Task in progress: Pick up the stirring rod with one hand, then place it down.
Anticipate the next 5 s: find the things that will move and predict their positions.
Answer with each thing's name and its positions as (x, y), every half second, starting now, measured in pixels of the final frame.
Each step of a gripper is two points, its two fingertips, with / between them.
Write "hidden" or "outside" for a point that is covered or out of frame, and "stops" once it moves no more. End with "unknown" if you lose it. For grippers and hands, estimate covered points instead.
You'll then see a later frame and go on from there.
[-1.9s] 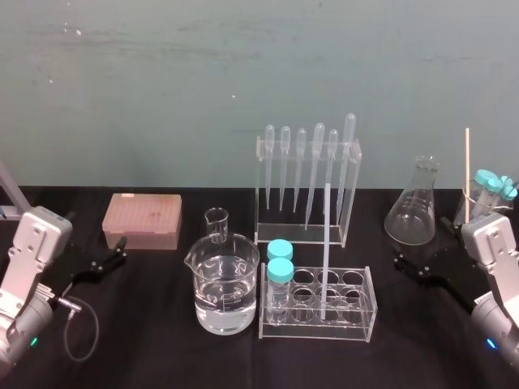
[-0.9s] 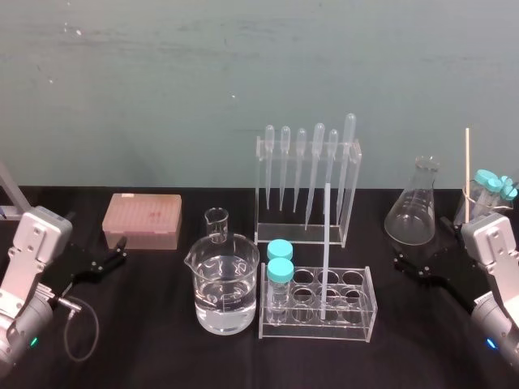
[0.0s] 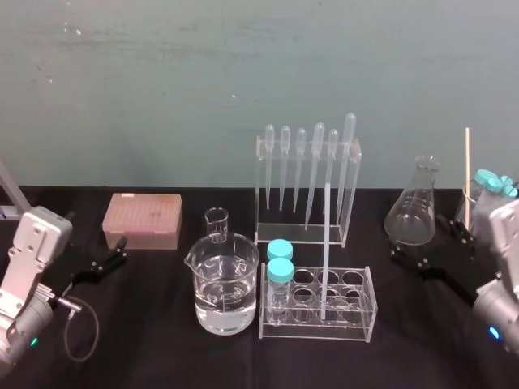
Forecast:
white translucent stirring rod: (325, 251) (325, 251) (325, 251) (325, 251) (325, 251) (325, 251) (323, 251) (320, 249) (320, 245) (328, 224) (345, 180)
robot's right gripper: (388, 234)/(431, 215) (360, 218)/(389, 216) (331, 219)/(353, 225) (308, 214)/(329, 219) (304, 215)/(326, 220) (307, 215)/(322, 219) (315, 217)/(319, 218) (318, 217)/(320, 218) (312, 220)/(314, 218) (322, 204)/(324, 202) (348, 141)/(350, 139)

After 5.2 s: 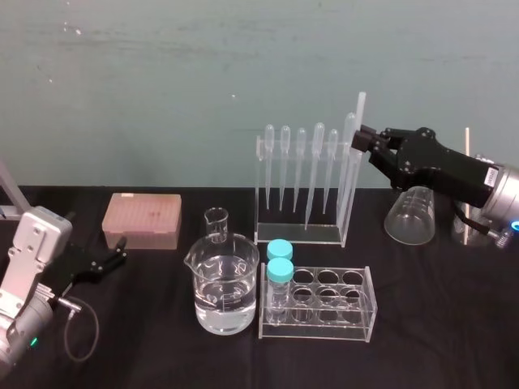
white translucent stirring rod: (351, 162) (352, 163) (350, 165) (350, 167) (351, 169) (350, 171) (349, 173) (340, 199) (331, 217) (325, 224) (322, 236)
robot's right gripper: (355, 135)/(357, 132) (355, 136)/(358, 134) (354, 139)/(356, 137) (353, 141)/(355, 138) (354, 142)/(356, 140) (354, 144)/(356, 141) (352, 147)/(354, 144) (341, 171)/(343, 169) (329, 196)/(331, 194) (321, 198)/(323, 196) (318, 212)/(320, 210)

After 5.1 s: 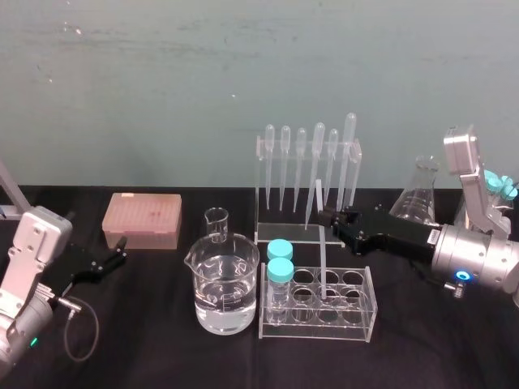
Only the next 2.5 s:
white translucent stirring rod: (322, 239) (322, 247) (320, 250) (311, 257) stops
robot's right gripper: (319, 215)/(320, 213) (317, 226)/(319, 223) (316, 226)/(319, 222) (308, 231)/(321, 216) (343, 209)/(376, 194) (399, 249)/(441, 244)

